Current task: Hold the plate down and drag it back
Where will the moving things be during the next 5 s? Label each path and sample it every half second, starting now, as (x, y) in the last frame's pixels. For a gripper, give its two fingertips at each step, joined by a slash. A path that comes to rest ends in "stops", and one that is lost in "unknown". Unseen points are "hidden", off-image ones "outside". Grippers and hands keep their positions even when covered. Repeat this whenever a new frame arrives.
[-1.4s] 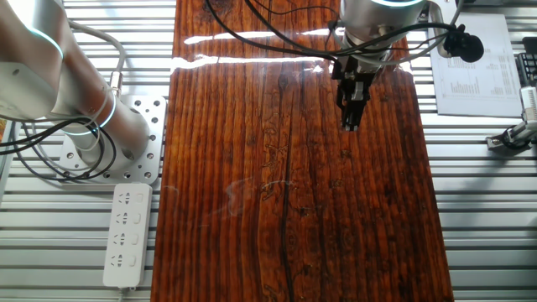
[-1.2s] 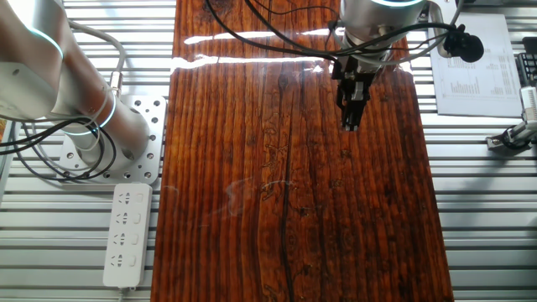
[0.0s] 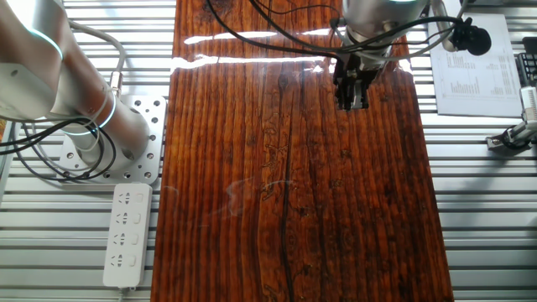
gripper: (340, 103)/(341, 111) (341, 107)/(341, 107) (341, 106)/(341, 106) (340, 106)/(340, 106) (341, 106)/(341, 106) (340, 106)/(340, 106) (340, 106)/(340, 106) (340, 105)/(340, 105) (340, 106)/(340, 106) (346, 102)/(346, 102) (367, 94)/(367, 94)

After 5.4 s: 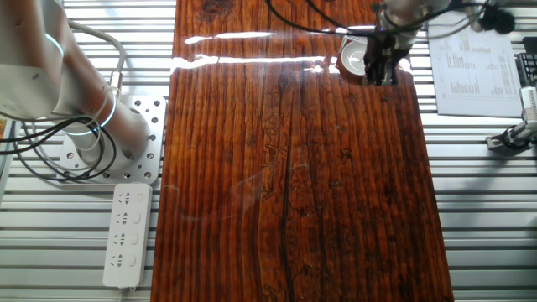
gripper: (367, 86)/(367, 86) (374, 85)/(374, 85) (386, 70)/(386, 70) (384, 71)/(384, 71) (384, 71)/(384, 71) (385, 70)/(386, 72) (373, 74)/(373, 81) (370, 74)/(370, 82) (366, 72)/(366, 80) stops

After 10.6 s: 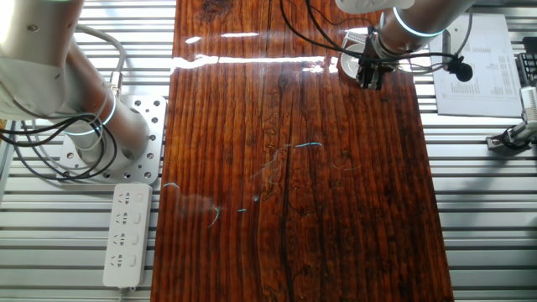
small white plate: (361, 61) (359, 66) (356, 71) (356, 73) (356, 74) (356, 77) (356, 79) (355, 82) (355, 84) stops
gripper: (360, 85)/(360, 86) (358, 90)/(358, 92) (357, 95)/(357, 96) (356, 96)/(356, 98) (356, 97)/(357, 99) (357, 99)/(357, 101) (356, 102)/(356, 103) (356, 104)/(357, 106) (356, 106)/(356, 107) (356, 108)/(356, 109) (356, 110)/(356, 112)

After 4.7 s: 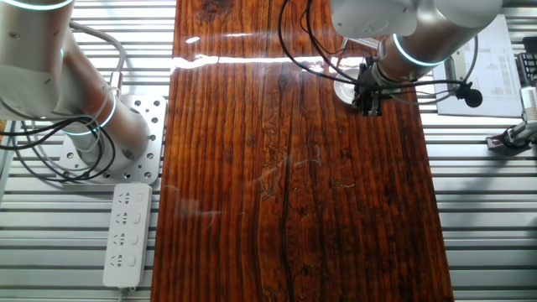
small white plate: (354, 87) (354, 88) (354, 88) (354, 90) (354, 91) (353, 93) (353, 96) (353, 99) (353, 101) (352, 104) (352, 106)
gripper: (356, 109)/(356, 110) (356, 110)/(356, 112) (356, 111)/(356, 112) (356, 112)/(356, 113) (356, 114)/(356, 115) (356, 116)/(356, 117) (356, 119)/(356, 120) (356, 122)/(356, 124) (356, 124)/(356, 126) (355, 126)/(356, 128) (355, 129)/(355, 130)

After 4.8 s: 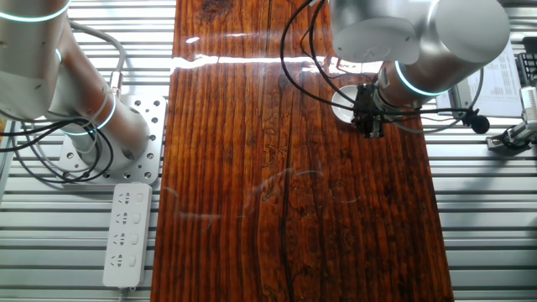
small white plate: (352, 105) (352, 107) (351, 111) (350, 113) stops
gripper: (355, 127)/(356, 129) (355, 130)/(355, 132) (354, 134)/(355, 135) (354, 136)/(354, 138) stops

